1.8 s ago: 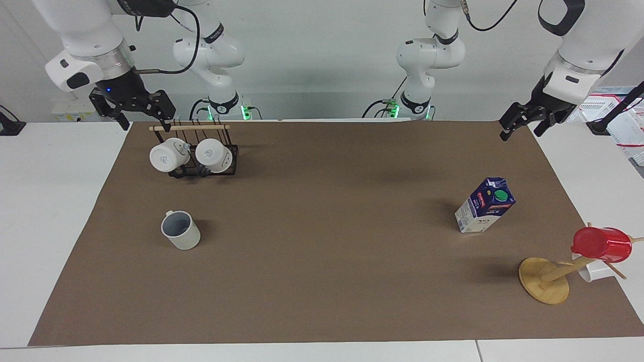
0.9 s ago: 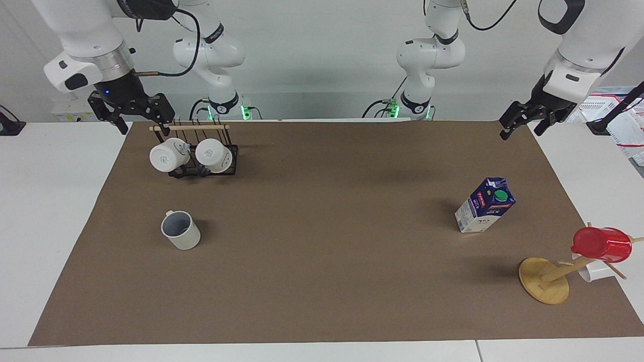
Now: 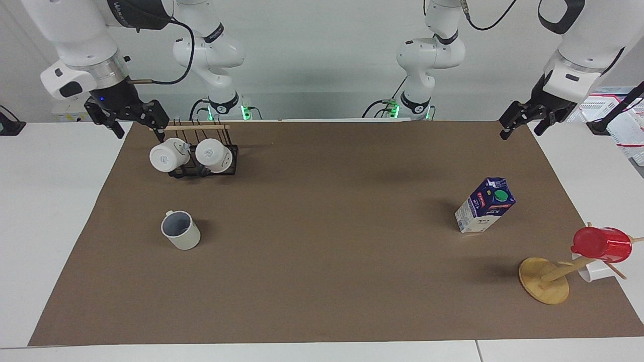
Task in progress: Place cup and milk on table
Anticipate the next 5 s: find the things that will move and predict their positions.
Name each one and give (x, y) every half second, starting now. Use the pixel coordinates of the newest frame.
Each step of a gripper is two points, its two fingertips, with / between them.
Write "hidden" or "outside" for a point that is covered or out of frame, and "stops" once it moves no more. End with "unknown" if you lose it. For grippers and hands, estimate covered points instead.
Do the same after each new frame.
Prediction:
white mug: (180, 229) (180, 229) (180, 229) (180, 229) (180, 229) (190, 228) (249, 213) (296, 206) (296, 209) stops
robot's left gripper: (506, 137)/(537, 133) (505, 137)/(537, 133) (505, 137)/(536, 133) (505, 137)/(536, 133) (505, 137)/(536, 133) (504, 137)/(535, 133) (503, 137)/(535, 133) (501, 147)/(532, 143) (494, 165)/(523, 160) (489, 182)/(518, 178) (482, 194)/(508, 190)
robot's right gripper: (124, 136)/(161, 138) (116, 160)/(154, 159) (126, 219)/(162, 213) (144, 238)/(177, 230) (160, 236)/(175, 231) (176, 232)/(177, 231) (235, 214)/(236, 214) (284, 206)/(285, 206) (280, 208)/(281, 208) (283, 212)/(284, 212) (273, 211)/(288, 211)

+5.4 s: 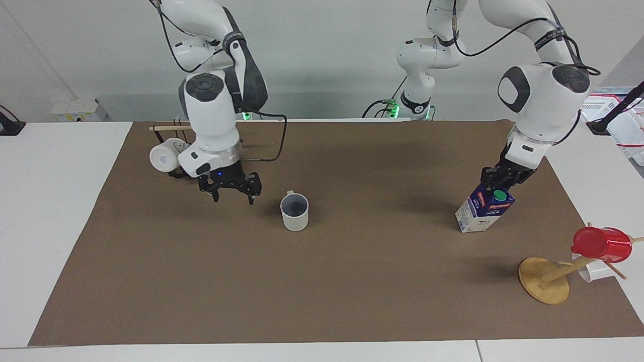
blue and white milk carton: (485, 205) (476, 205) (411, 203) (366, 206) (343, 209) (336, 207) (332, 206) (330, 205) stops
robot's left gripper: (489, 194)/(502, 192) (481, 190)/(494, 188) (406, 186)/(419, 184) (354, 189)/(367, 187) (336, 194)/(350, 193) (331, 193)/(344, 191) (326, 190)/(339, 189) (322, 190)/(341, 189) (315, 186)/(346, 184) (324, 179)/(356, 176) (408, 197)/(439, 190)
robot's right gripper: (219, 200)/(251, 203) (152, 170)/(188, 175) (117, 127)/(155, 132) (120, 125)/(158, 129) (128, 126)/(166, 129) stops

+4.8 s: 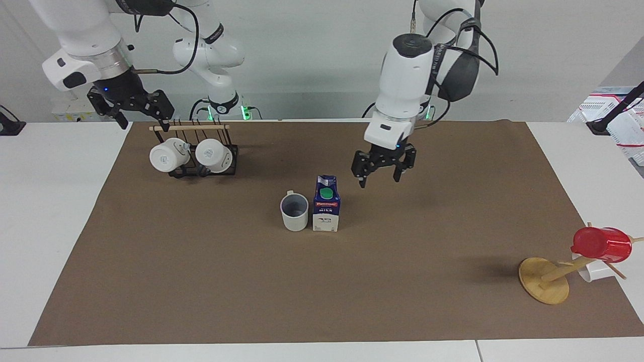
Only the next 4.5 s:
robot's left gripper: (363, 186)/(395, 181) (459, 193)/(491, 188) (506, 177)/(538, 172) (515, 162)/(547, 157) (517, 152)/(548, 147) stops

